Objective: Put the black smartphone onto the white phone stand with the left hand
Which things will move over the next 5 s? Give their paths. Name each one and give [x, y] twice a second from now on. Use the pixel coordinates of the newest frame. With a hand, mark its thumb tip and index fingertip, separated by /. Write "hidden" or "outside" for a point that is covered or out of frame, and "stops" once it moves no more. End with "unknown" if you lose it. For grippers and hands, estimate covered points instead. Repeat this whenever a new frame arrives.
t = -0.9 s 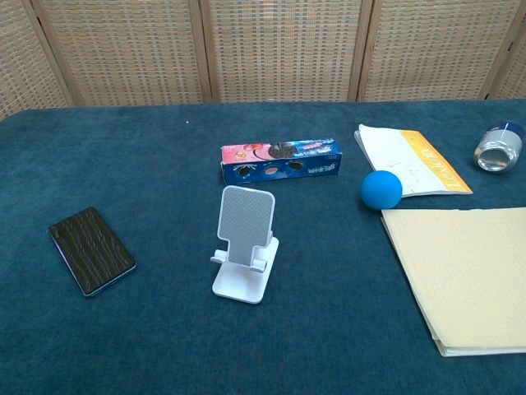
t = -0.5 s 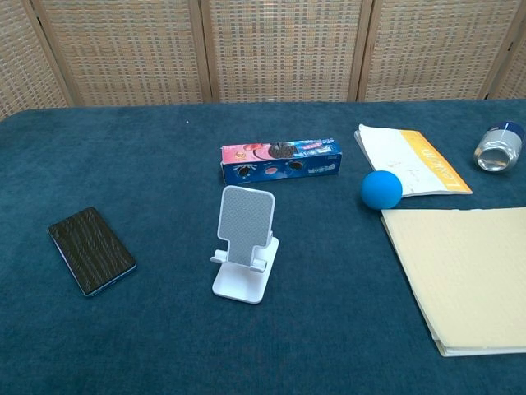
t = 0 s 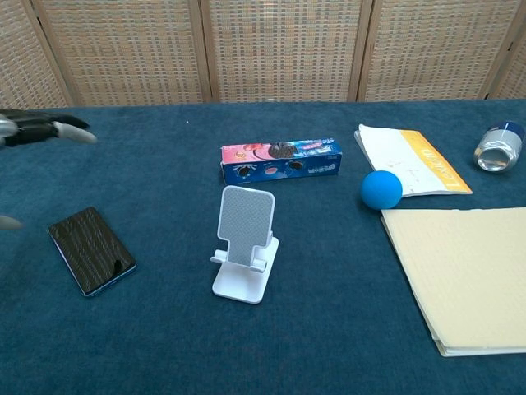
black smartphone: [91, 251] [91, 251] [91, 251] [91, 251] [86, 251] [89, 189] [183, 142] [241, 147] [251, 173] [245, 187] [241, 189]
left robot hand: [20, 225]/[95, 140] [67, 273]/[137, 231] [60, 272]/[128, 233] [63, 276]/[128, 239] [65, 276]/[120, 241] [67, 213]/[125, 177] [154, 166]/[224, 152] [210, 173]/[282, 176] [219, 202]/[286, 212] [213, 217]/[278, 228] [209, 220]/[274, 231]

